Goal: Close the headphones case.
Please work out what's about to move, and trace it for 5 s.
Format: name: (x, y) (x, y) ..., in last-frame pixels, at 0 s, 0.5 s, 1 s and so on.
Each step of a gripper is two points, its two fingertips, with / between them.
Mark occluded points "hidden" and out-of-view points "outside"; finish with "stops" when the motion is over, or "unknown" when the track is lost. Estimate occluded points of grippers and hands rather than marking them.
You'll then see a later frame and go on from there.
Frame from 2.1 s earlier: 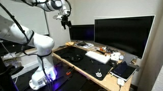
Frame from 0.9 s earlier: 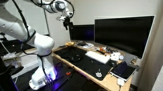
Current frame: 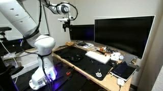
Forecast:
gripper: (70, 32)/(65, 32) (70, 33)/(65, 32) (70, 34)/(65, 33) (68, 39)/(62, 38) (66, 43)/(61, 42) (67, 46)/(62, 45) (67, 48)/(63, 48) (67, 48)/(63, 48) (66, 50)/(61, 50) (65, 52)/(60, 52) (65, 54)/(60, 53)

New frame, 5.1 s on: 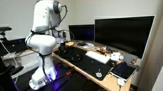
black headphones case: (72, 57) (72, 56) (73, 56) (72, 56) (72, 55) (72, 54) stops
gripper: (64, 54)/(60, 54) (63, 54)/(61, 54) (62, 54)/(62, 54) (62, 53)/(62, 53) (62, 50)/(62, 50) (62, 48)/(62, 48) (63, 47)/(62, 47) (63, 46)/(63, 46) stops

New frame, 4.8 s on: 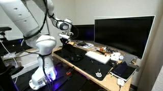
black headphones case: (72, 53) (72, 53) (72, 53) (72, 53) (73, 54) (73, 55) (74, 56) stops
gripper: (64, 46)/(63, 46) (63, 46)/(63, 46) (65, 45)/(65, 45) (67, 45)/(67, 45) (69, 46)/(68, 46) (71, 47)/(70, 47) (73, 48)/(72, 47) (76, 49)/(73, 45) (75, 49)/(71, 44) (71, 48)/(68, 46) (72, 49)/(69, 47)

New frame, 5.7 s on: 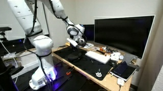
gripper: (73, 52)/(72, 50) (74, 52)/(74, 52) (74, 54)/(74, 54) (75, 55)/(75, 55) (75, 56)/(75, 56) (75, 56)/(75, 56) (76, 57)/(76, 56) (76, 57)/(76, 57) (76, 55)/(76, 55) (75, 51)/(75, 51) (74, 49)/(73, 48)

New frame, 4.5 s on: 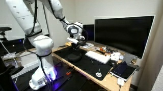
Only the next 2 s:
gripper: (75, 51)/(74, 51) (74, 49)/(73, 48) (74, 48)/(70, 46) (75, 47)/(70, 44) (76, 45)/(71, 42)

